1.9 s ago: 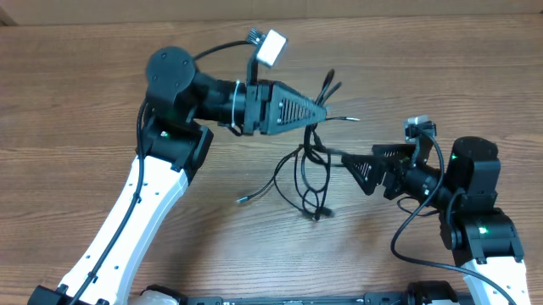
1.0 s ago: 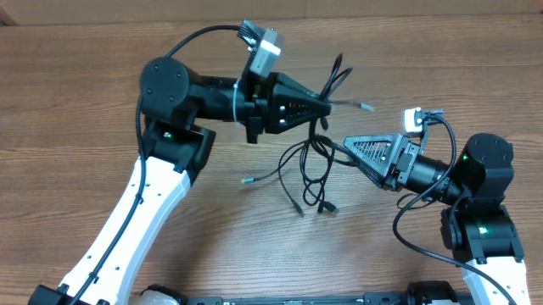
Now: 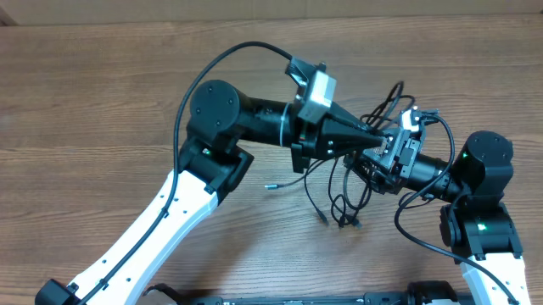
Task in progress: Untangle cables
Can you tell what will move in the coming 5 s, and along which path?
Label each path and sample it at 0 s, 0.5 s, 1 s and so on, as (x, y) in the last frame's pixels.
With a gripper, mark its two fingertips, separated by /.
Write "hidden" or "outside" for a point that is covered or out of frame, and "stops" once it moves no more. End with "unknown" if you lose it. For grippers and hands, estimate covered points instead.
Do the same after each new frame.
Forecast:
short black USB cable: (344, 189) (354, 193) (353, 190) (333, 200) (331, 191) (328, 183) (326, 174) (323, 173) (321, 171) (318, 170) (325, 174)
long black cable with silver plugs: (353, 146) (370, 146) (370, 142) (346, 137) (341, 124) (336, 119) (331, 114) (327, 116) (324, 119) (321, 121) (333, 118)
thin black cable with black plugs: (361, 152) (375, 152) (377, 146) (355, 140) (346, 131) (339, 127) (331, 123) (326, 126) (321, 129) (316, 132) (330, 131)
robot's left gripper: (381, 143)/(381, 143) (390, 154)/(390, 154) (389, 153)/(389, 153) (360, 124)/(360, 125) (341, 112)/(341, 112) (326, 99)/(326, 99) (326, 98)/(326, 98) (322, 97)/(322, 97) (318, 107)/(318, 107) (308, 113)/(308, 113) (330, 112)/(330, 113)
robot's right gripper: (346, 140)/(346, 158) (346, 144)/(346, 152) (345, 148)/(345, 148) (343, 144)/(343, 144) (350, 148)/(350, 148) (360, 147)/(360, 147) (362, 148)/(363, 150) (356, 140)/(371, 157) (348, 140)/(365, 151) (346, 151)/(361, 145) (346, 153)/(363, 148)

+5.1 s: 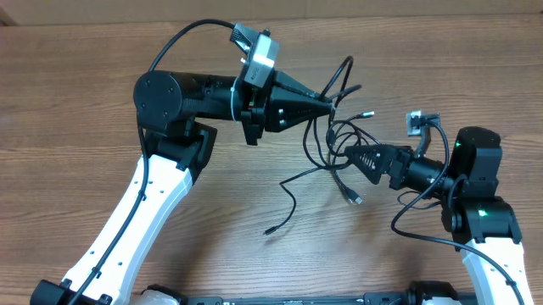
short black USB cable: (326, 175) (325, 174) (330, 175) (335, 177) (341, 178) (349, 176) (357, 174) stops
long black cable with silver plugs: (336, 117) (341, 117) (325, 111) (308, 105) (292, 100) (275, 102) (258, 103) (265, 121) (275, 145) (271, 171) (271, 171)
thin black cable with black plugs: (333, 130) (339, 129) (326, 124) (312, 118) (297, 114) (276, 110) (255, 106) (257, 120) (262, 143) (253, 174) (253, 174)
robot's left gripper: (330, 110)/(330, 110) (341, 111)/(341, 112) (340, 109)/(340, 109) (299, 76)/(299, 77) (255, 52)/(255, 53) (207, 34)/(207, 34) (201, 33)/(201, 33) (225, 48)/(225, 48) (255, 91)/(255, 90) (262, 125)/(302, 134) (254, 129)/(295, 137)
robot's right gripper: (348, 152)/(367, 151) (356, 147)/(382, 155) (377, 153)/(409, 172) (390, 154)/(422, 178) (407, 162)/(437, 192) (418, 165)/(446, 199) (431, 170)/(455, 207) (406, 157)/(434, 186) (401, 155)/(428, 182) stops

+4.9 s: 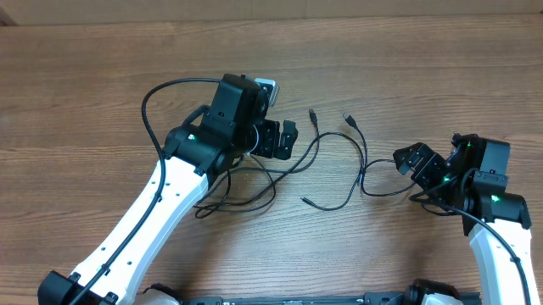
short black USB cable: (361, 172) (361, 172) (361, 172) (362, 173) (367, 179) (386, 171) (419, 130) (477, 114) (477, 161) (471, 175) (467, 176)
robot's left gripper: (255, 126)/(297, 134) (244, 134)/(286, 142) stops
robot's right gripper: (398, 156)/(426, 181) (398, 159)/(428, 183) (415, 170)/(439, 204) (421, 175)/(424, 207) (419, 186)/(419, 191) (425, 158)/(425, 158) (454, 112)/(454, 112) outside outside outside (463, 105)/(504, 129)

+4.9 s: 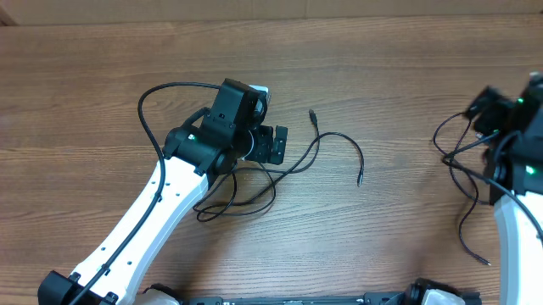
short black USB cable: (467, 176) (467, 176) (467, 176) (467, 176) (472, 178) (497, 181) (523, 177) (530, 172) stops
robot's right gripper: (484, 96)/(527, 123) (426, 129)/(460, 150) (417, 132)/(450, 152) (404, 133)/(437, 150) (416, 138)/(451, 154) (467, 153)/(499, 179) (529, 187)/outside outside (532, 172)/(530, 209) (474, 119)/(490, 148) (394, 129)/(420, 149)

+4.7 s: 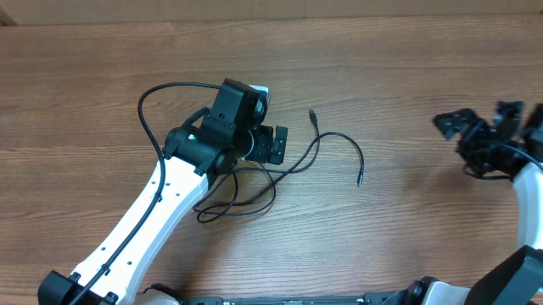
long black cable with silver plugs: (271, 171) (271, 171) (271, 171) (271, 171) (271, 171) (271, 171) (274, 172) (283, 169) (315, 151) (332, 130) (329, 117)
thin black cable with black plugs: (253, 174) (253, 174) (253, 174) (253, 174) (253, 174) (253, 174) (253, 174) (256, 174) (268, 170) (276, 173) (276, 170)
robot's left gripper: (242, 133)/(285, 141) (242, 132)/(284, 140) (213, 128)/(255, 133) (191, 124)/(231, 136) (180, 123)/(216, 143) (160, 128)/(196, 144) stops
robot's right gripper: (436, 121)/(457, 146) (367, 137)/(396, 153) (341, 138)/(370, 158) (307, 142)/(336, 162) (248, 170)/(282, 183) (220, 195)/(250, 200) (227, 204)/(240, 206) (254, 189)/(254, 189) (322, 120)/(322, 120) (350, 89)/(350, 89) (351, 84)/(351, 84)

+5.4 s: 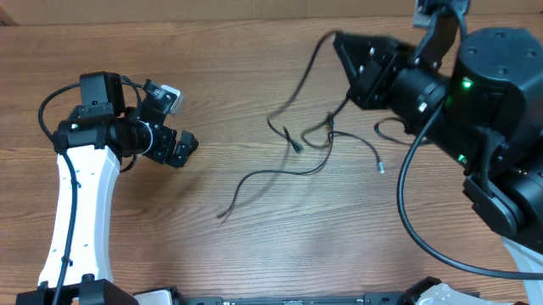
long black cable with silver plugs: (327, 106) (328, 98) (334, 97) (338, 100) (338, 102) (337, 103) (336, 103) (362, 78) (424, 72) (443, 91) (450, 100)
thin black cable with black plugs: (276, 167) (272, 151) (274, 138) (278, 133) (279, 133) (279, 134) (277, 133) (272, 136) (271, 134) (279, 137) (290, 138)
robot's left gripper: (160, 128)/(197, 144) (160, 128)/(197, 144) (150, 128)/(188, 145) (189, 116)/(216, 140) (231, 95)/(244, 129) (244, 72)/(260, 110) (254, 98)/(254, 99) (232, 118)/(232, 118) (219, 125)/(219, 125) (226, 135)/(226, 135) (232, 142)/(232, 142)
robot's right gripper: (341, 39)/(341, 39) (349, 5)/(349, 5) (377, 24)/(377, 24) (381, 24)/(381, 24) (380, 31)/(380, 31) (374, 32)/(374, 32) (372, 32)/(372, 32) (425, 5)/(425, 5) outside outside outside

